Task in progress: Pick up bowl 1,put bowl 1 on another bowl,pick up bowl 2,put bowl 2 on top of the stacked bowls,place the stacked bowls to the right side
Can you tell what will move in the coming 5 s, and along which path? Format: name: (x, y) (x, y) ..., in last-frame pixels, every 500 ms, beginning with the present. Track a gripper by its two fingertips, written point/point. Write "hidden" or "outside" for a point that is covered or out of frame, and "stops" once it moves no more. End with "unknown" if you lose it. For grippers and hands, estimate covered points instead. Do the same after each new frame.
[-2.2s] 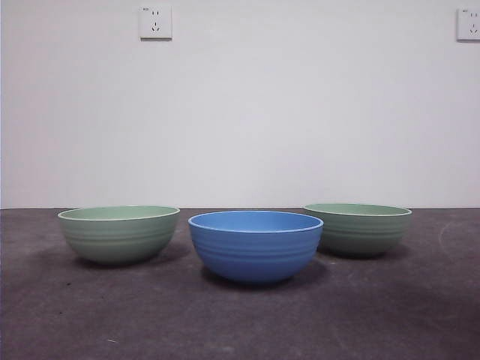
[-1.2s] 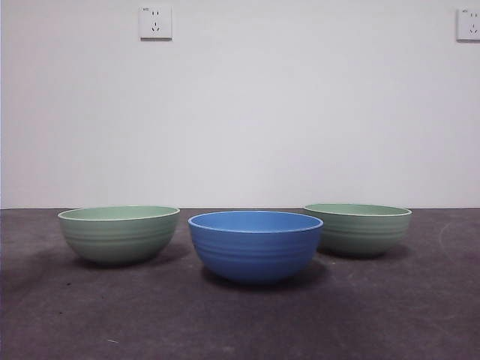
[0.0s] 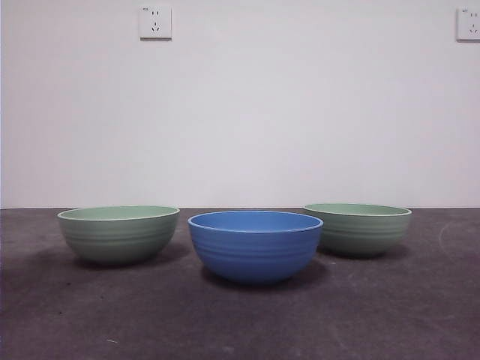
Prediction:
green bowl: (358, 229) (358, 229) (358, 229) (358, 229) (359, 228) (362, 224) (357, 173) (292, 147) (267, 207) (258, 219) (257, 220)
right gripper: outside (415, 21)/(478, 41) (400, 84)/(469, 109) (379, 176)/(450, 201) (384, 214)/(430, 229) (402, 226)/(411, 230) (399, 173)/(407, 176) (336, 147)/(347, 150) (312, 206)/(322, 205) (296, 209)/(319, 213) (290, 180)/(317, 186)

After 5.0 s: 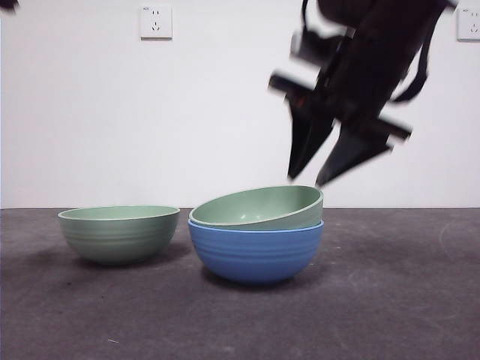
green bowl: (257, 220) (257, 220) (257, 220) (257, 220) (257, 220) (256, 220) (256, 221) (257, 221) (257, 221) (252, 223) (303, 191)
green bowl: (119, 235) (119, 235) (119, 235) (145, 180) (179, 111) (239, 176) (252, 208) (253, 209) (253, 209) (249, 208) (301, 176)
blue bowl: (256, 247) (256, 247) (256, 247) (256, 247) (256, 247) (254, 247) (255, 247) (256, 247) (256, 247) (251, 247) (303, 211)
left gripper: (0, 26)/(15, 10) (10, 154)/(65, 132) (33, 228)/(97, 214) (75, 185)/(115, 177) (122, 115)/(132, 112) (183, 174)/(197, 175) (185, 196)/(219, 194) (150, 77)/(199, 66) outside outside outside
right gripper: (290, 179)/(317, 185) (341, 64)/(370, 77) (403, 8)/(431, 23) (417, 4)/(447, 21) (419, 8)/(450, 27) (418, 11)/(450, 30) (406, 15)/(457, 43) (331, 84)/(396, 115) (285, 189)/(346, 225) (285, 221)/(322, 247) (338, 186)/(362, 202)

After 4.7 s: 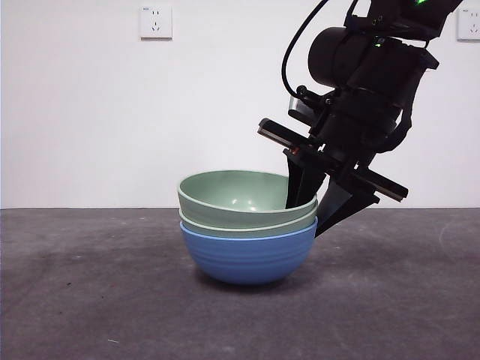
green bowl: (248, 223) (336, 172) (372, 212) stops
green bowl: (247, 208) (334, 158) (371, 198) (372, 201) stops
blue bowl: (248, 247) (337, 191) (373, 230) stops
right gripper: (287, 220)/(312, 238) (370, 167)/(392, 181) (405, 208)/(426, 224) (401, 212)/(433, 236) (406, 151)/(463, 177) outside outside outside outside outside outside

